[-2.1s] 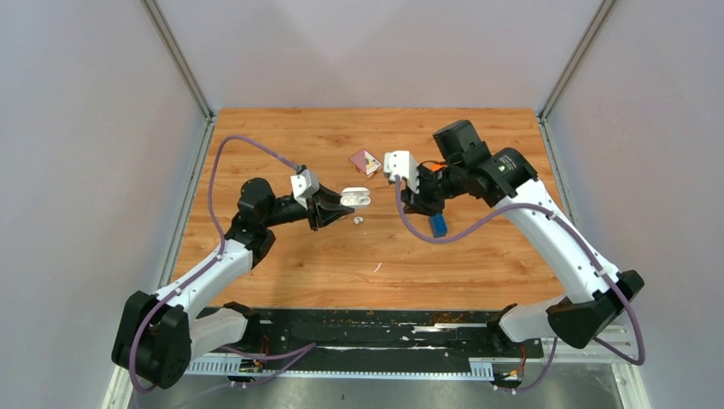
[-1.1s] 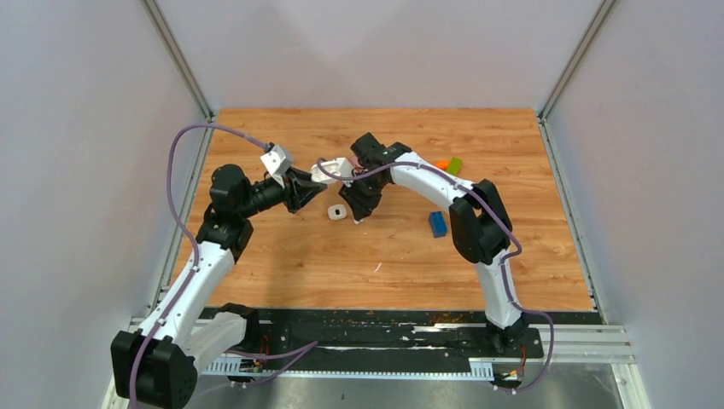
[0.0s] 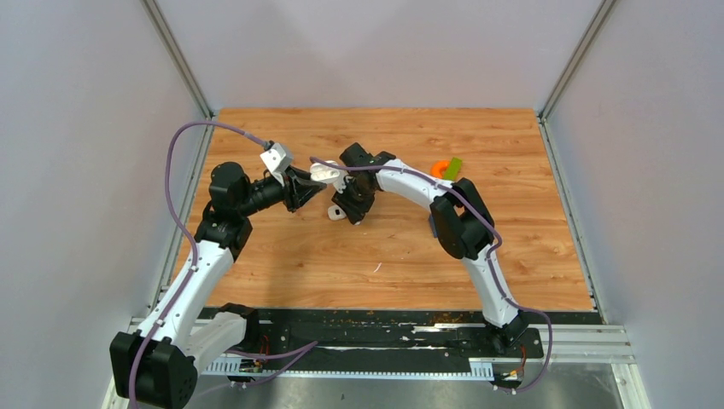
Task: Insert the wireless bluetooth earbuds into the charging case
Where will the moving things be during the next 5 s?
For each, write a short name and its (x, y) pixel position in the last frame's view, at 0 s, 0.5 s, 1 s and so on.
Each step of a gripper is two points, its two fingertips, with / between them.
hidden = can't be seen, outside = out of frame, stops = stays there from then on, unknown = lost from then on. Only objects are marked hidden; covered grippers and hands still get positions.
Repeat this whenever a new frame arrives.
white charging case: (325, 173) (326, 173) (327, 171) (331, 176) (335, 181) (338, 190) (340, 196) (342, 199) (342, 197) stops
robot's left gripper: (321, 178)/(325, 183) (321, 177)/(325, 182) (322, 172)/(326, 177) (328, 177)/(331, 184) (331, 183)/(334, 188) (337, 190)/(339, 197) (339, 199)/(341, 206) stops
robot's right gripper: (353, 222)/(358, 215) (361, 221)/(365, 214) (364, 224)/(365, 218) (390, 202)/(392, 197) (368, 181)/(368, 168) (351, 200)/(349, 179) (346, 198)/(347, 180) (350, 186)/(352, 168) (352, 198)/(352, 176) (352, 190)/(354, 172) (351, 179)/(353, 162)

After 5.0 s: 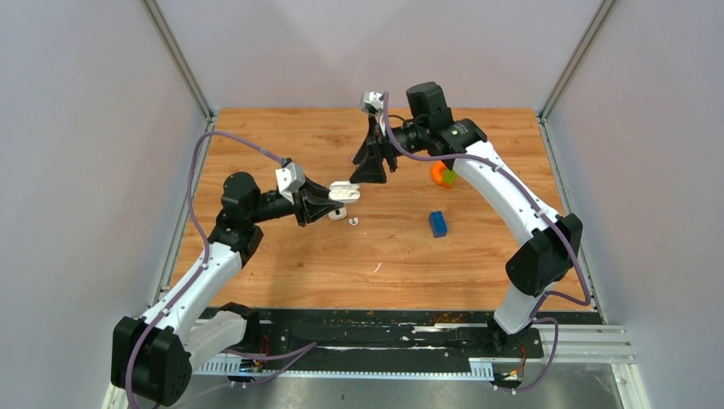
white charging case: (345, 192) (325, 174) (306, 160) (302, 156) (301, 155) (301, 155) (301, 155) (301, 155) (301, 155) (304, 156) (317, 164)
robot's left gripper: (341, 196)/(343, 203) (317, 175)/(321, 180) (301, 165)/(306, 169) (300, 165)/(305, 168) (300, 161)/(304, 165) (300, 161)/(304, 165) (299, 161)/(304, 165) (299, 161)/(304, 165) (299, 161)/(304, 165) (299, 162)/(304, 165) (316, 171)/(320, 175)
robot's right gripper: (351, 178)/(354, 161) (373, 179)/(375, 169) (362, 224)/(359, 216) (355, 223)/(353, 218) (355, 225)/(353, 221) (355, 224)/(353, 219) (354, 223)/(352, 217) (352, 218)/(351, 215) (353, 219)/(352, 216) (353, 216)/(352, 214) (379, 185)/(379, 184)

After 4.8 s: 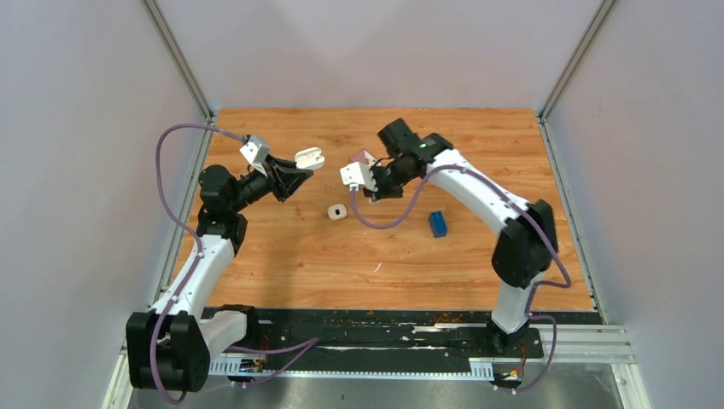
white charging case: (309, 159) (336, 175) (341, 184) (343, 189) (343, 190) (344, 191) (344, 192) (344, 192) (344, 191) (343, 189) (340, 209)
robot's left gripper: (308, 166)/(312, 170) (335, 181)/(337, 187) (338, 190)/(340, 197) (339, 192)/(340, 199) (340, 193)/(341, 200) (340, 193)/(341, 200) (340, 194)/(341, 201) (340, 194)/(341, 201) (340, 195)/(341, 201) (339, 187)/(341, 193) (337, 213)/(339, 217)
robot's right gripper: (373, 200)/(373, 199) (359, 173)/(359, 172) (343, 190)/(342, 188) (338, 183)/(338, 182) (337, 186)/(337, 185) (337, 188)/(337, 187) (336, 190)/(336, 189) (345, 196)/(344, 182) (358, 208)/(357, 175) (355, 211)/(352, 179) (423, 198)/(435, 170)

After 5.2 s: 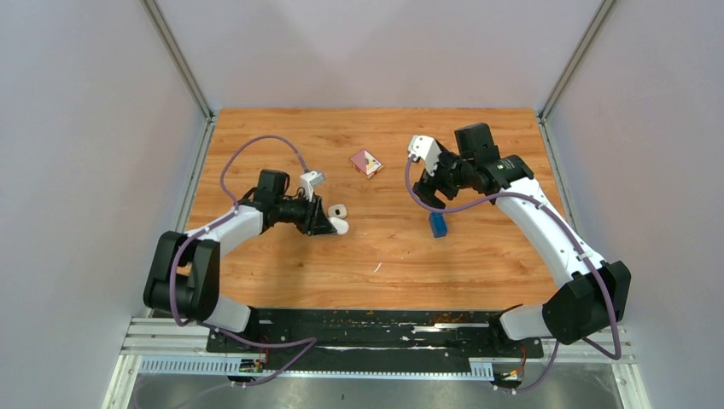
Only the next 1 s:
robot's left gripper: (333, 229)/(336, 231) (329, 233)/(333, 234) (319, 234)/(331, 236)

